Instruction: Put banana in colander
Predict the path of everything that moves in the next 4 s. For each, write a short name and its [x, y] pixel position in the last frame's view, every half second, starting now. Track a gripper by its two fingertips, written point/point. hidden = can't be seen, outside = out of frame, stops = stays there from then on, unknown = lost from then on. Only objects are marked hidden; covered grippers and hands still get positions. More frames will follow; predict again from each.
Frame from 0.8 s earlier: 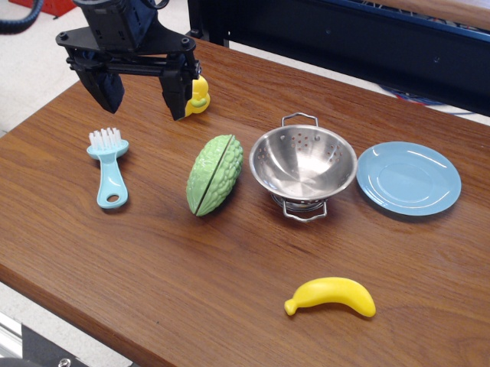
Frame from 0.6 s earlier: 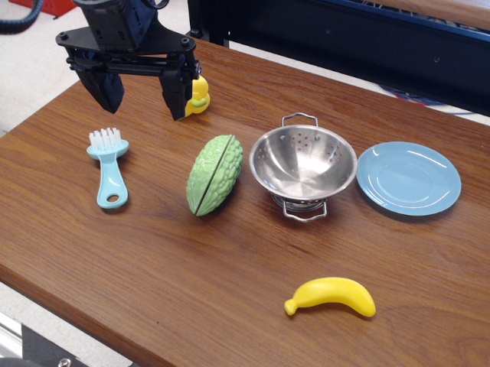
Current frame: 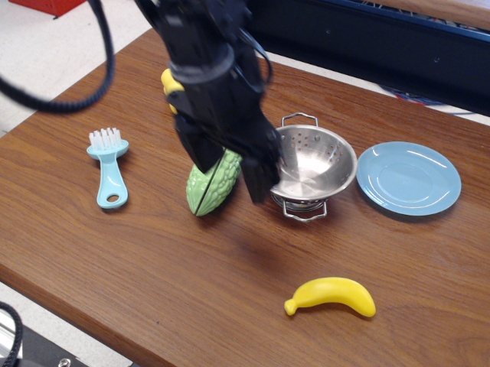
yellow toy banana: [332, 294] [332, 294] [332, 294] [331, 296] [328, 297] [327, 194] [297, 138] [296, 152] [296, 166]
black robot gripper: [204, 172]/[259, 203] [274, 232]/[320, 284] [313, 273]/[352, 336] [307, 284]/[341, 339] [312, 298]/[331, 322] [314, 198]/[342, 212] [281, 147]/[312, 156] [262, 139]/[304, 152] [243, 132]/[295, 148]

